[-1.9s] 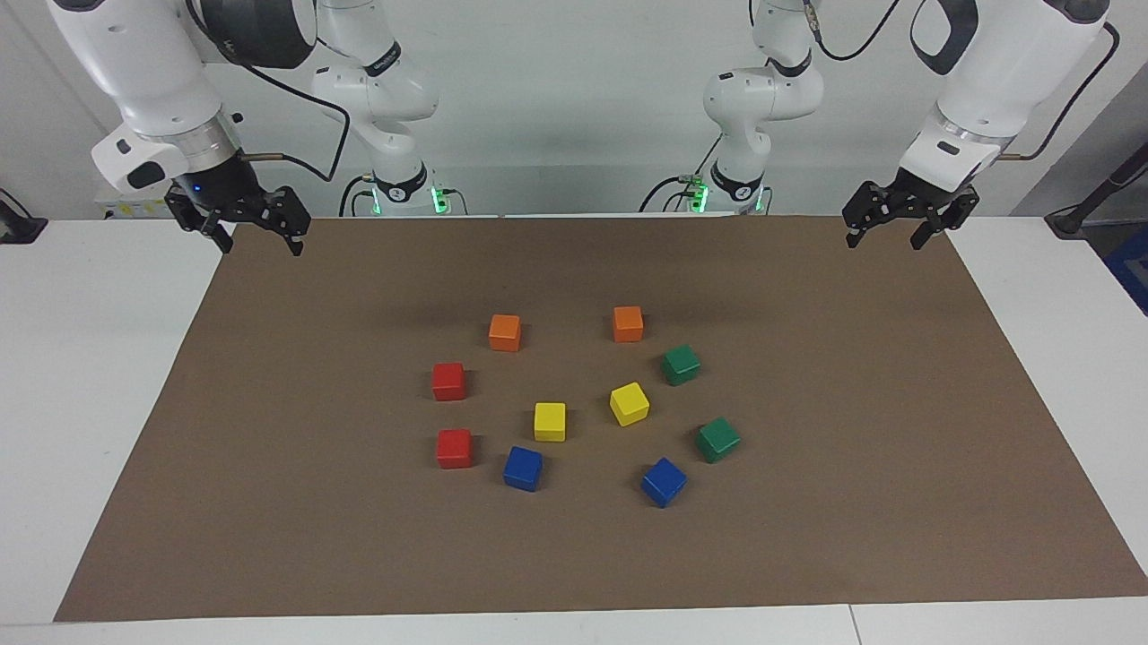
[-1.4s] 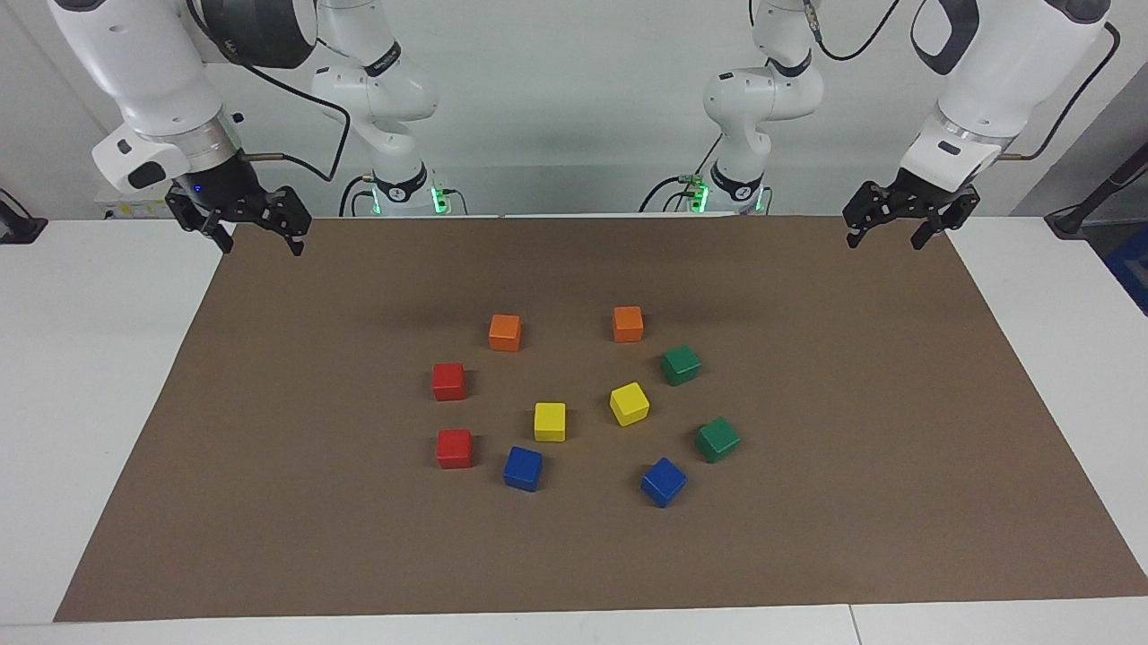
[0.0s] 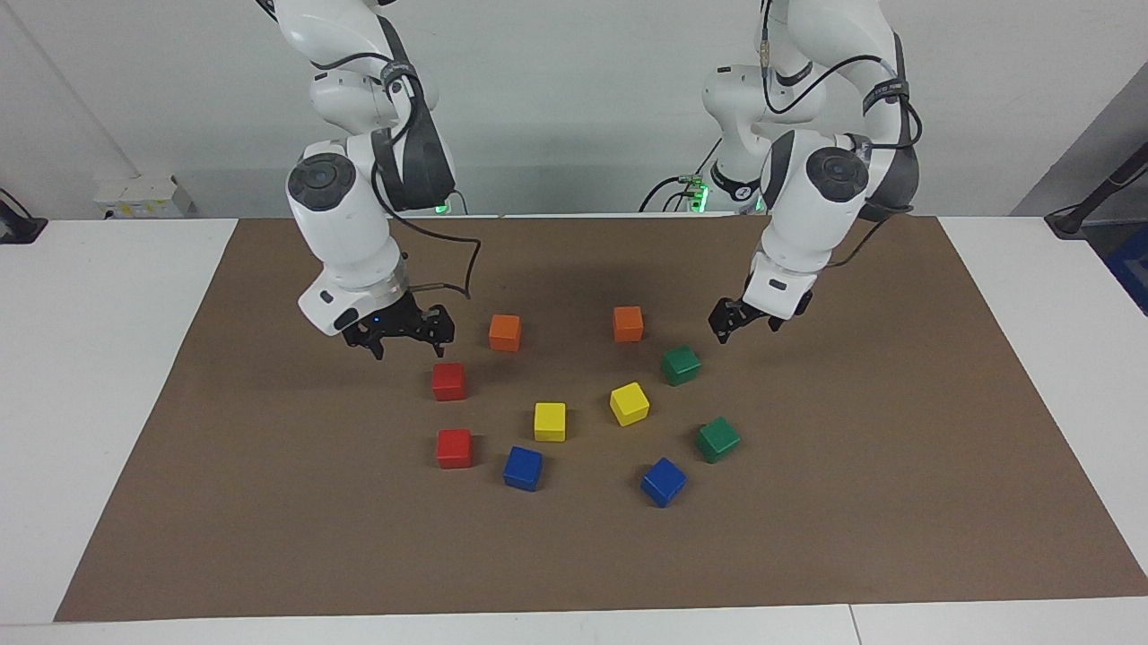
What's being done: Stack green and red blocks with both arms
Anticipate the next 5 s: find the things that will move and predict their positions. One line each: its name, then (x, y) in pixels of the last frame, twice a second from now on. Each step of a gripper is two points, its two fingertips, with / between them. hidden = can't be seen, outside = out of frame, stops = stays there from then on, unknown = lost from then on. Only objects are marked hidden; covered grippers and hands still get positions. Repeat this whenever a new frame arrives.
red block: (448, 382) (448, 382) (448, 382) (448, 382) (448, 382) (433, 386) (364, 400) (316, 409) (320, 417) stops
green block: (680, 364) (680, 364) (680, 364) (680, 364) (680, 364) (698, 357) (772, 340) (834, 344) (851, 357) (843, 375) (839, 376)
robot's left gripper: (717, 344)/(762, 330) (673, 363)/(715, 346) (668, 371)/(709, 353) (666, 375)/(705, 357) (664, 376)/(703, 357) (673, 371)/(696, 359) (776, 344)/(802, 338) (837, 346)/(865, 344) (835, 366)/(863, 365) (830, 377)/(857, 377) (829, 378)/(856, 378)
robot's right gripper: (390, 360)/(445, 358) (412, 367)/(465, 367) (415, 374)/(466, 375) (418, 381)/(467, 382) (420, 383)/(468, 384) (435, 385)/(462, 386) (332, 403)/(362, 403) (302, 412)/(332, 411) (310, 418)/(340, 414) (303, 416)/(346, 411) (276, 413)/(334, 404)

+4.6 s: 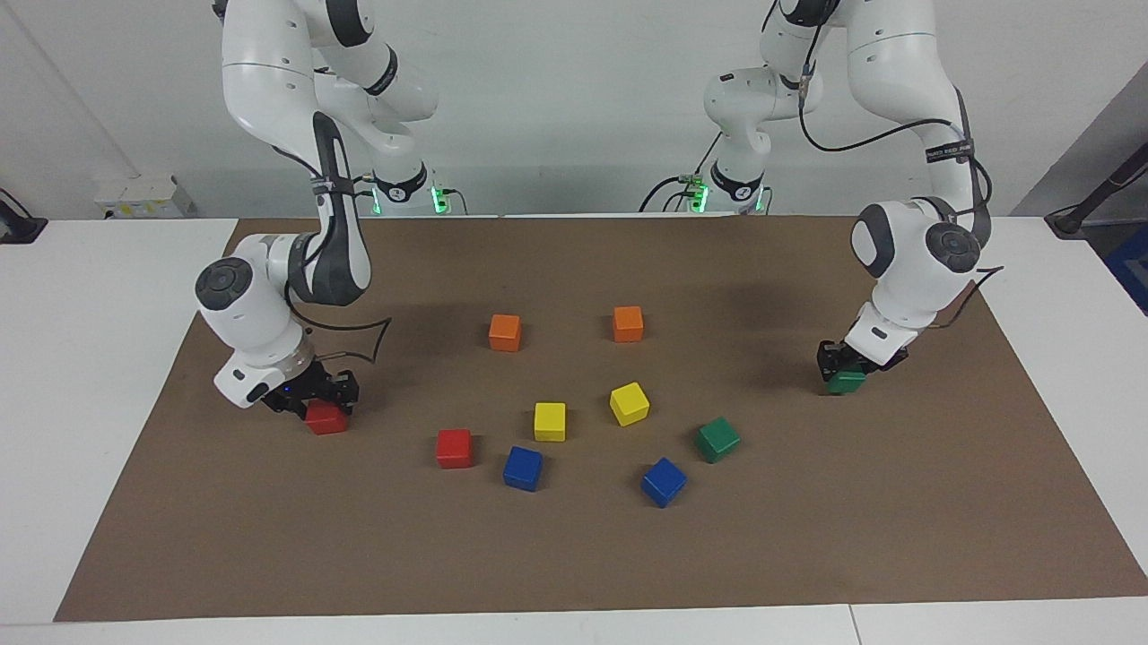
red block: (454, 448) (454, 448) (454, 448) (454, 448) (454, 448) (454, 448) (454, 448) (454, 448) (453, 448) (447, 447) (429, 443)
green block: (717, 439) (717, 439) (717, 439) (717, 439) (717, 439) (717, 439) (717, 439) (717, 439) (718, 438) (721, 433) (734, 421)
robot's left gripper: (830, 378)/(857, 377) (829, 378)/(856, 378) (828, 380)/(854, 377) (827, 380)/(853, 377) (820, 379)/(866, 374) (789, 397)/(834, 383) (738, 443)/(780, 421) (712, 451)/(753, 427) (703, 454)/(742, 432) (703, 452)/(734, 432) (720, 433)/(743, 417)
robot's right gripper: (300, 416)/(347, 410) (277, 410)/(337, 402) (356, 424)/(417, 417) (406, 439)/(464, 436) (407, 445)/(465, 445) (415, 455)/(472, 455) (419, 459)/(474, 459) (426, 456)/(480, 455) (427, 452)/(480, 451) (432, 452)/(472, 451) (417, 446)/(448, 446)

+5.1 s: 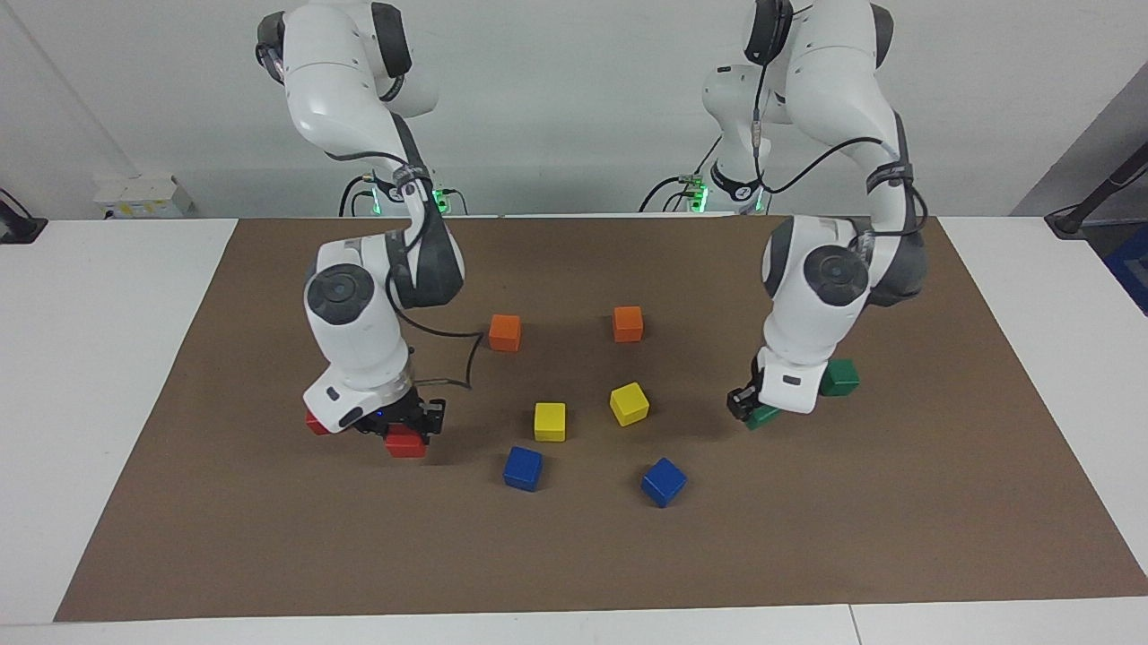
red block: (405, 437) (335, 416) (296, 402) (300, 398) (312, 394) (312, 396) (313, 397) (316, 399) stops
green block: (757, 407) (831, 376) (870, 359) (870, 358) (856, 364) stops
robot's left gripper: (745, 417)/(769, 403) (846, 365)/(876, 361) (852, 362)/(882, 361) (852, 363)/(879, 361) (838, 366)/(866, 365) (840, 364)/(868, 364) (842, 362)/(869, 361) (840, 363)/(867, 362) (838, 363)/(866, 362) (833, 359)/(879, 357) (856, 322)/(905, 321)
robot's right gripper: (391, 440)/(423, 440) (299, 412)/(333, 410) (285, 402)/(318, 400) (294, 399)/(326, 397) (298, 398)/(330, 394) (298, 400)/(330, 396) (299, 400)/(331, 396) (300, 402)/(332, 398) (301, 405)/(333, 401) (300, 404)/(335, 400) (288, 402)/(343, 396)

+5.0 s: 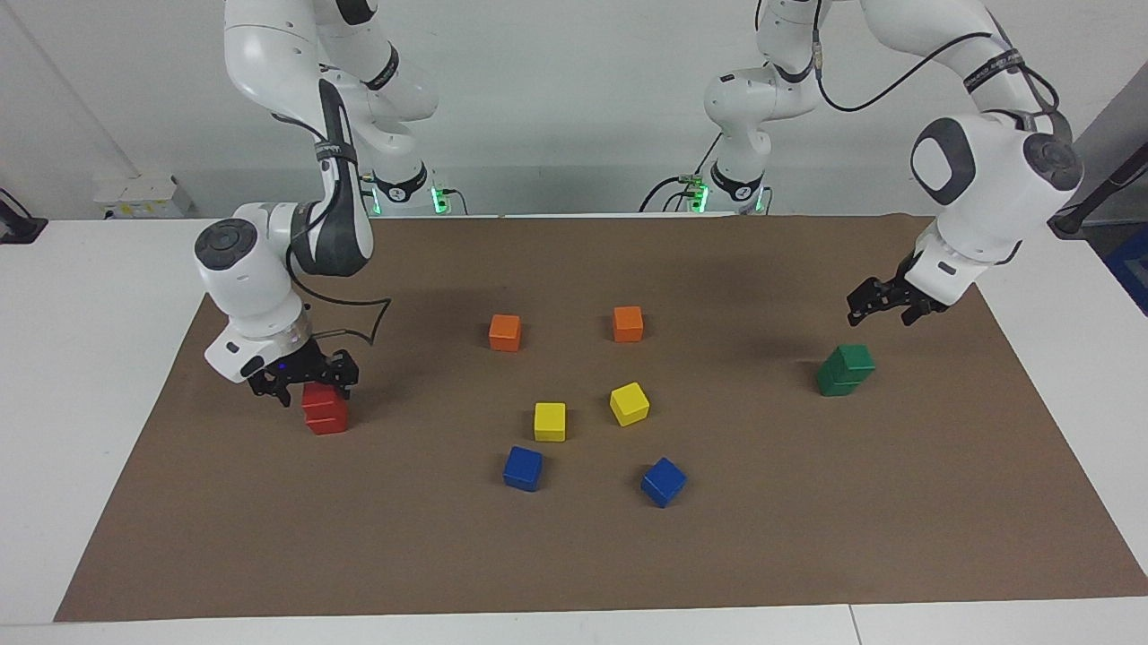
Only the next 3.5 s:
robot's left gripper: (856, 322)/(905, 321) (874, 251)/(927, 249) (883, 239)/(935, 236) (869, 243)/(925, 242) (867, 243)/(922, 243) stops
robot's right gripper: (288, 402)/(343, 396) (284, 402)/(339, 396) (275, 404)/(332, 398) (258, 382)/(320, 376) (247, 314)/(312, 308) (247, 278)/(312, 273) (246, 273)/(311, 268) (233, 257)/(300, 252)

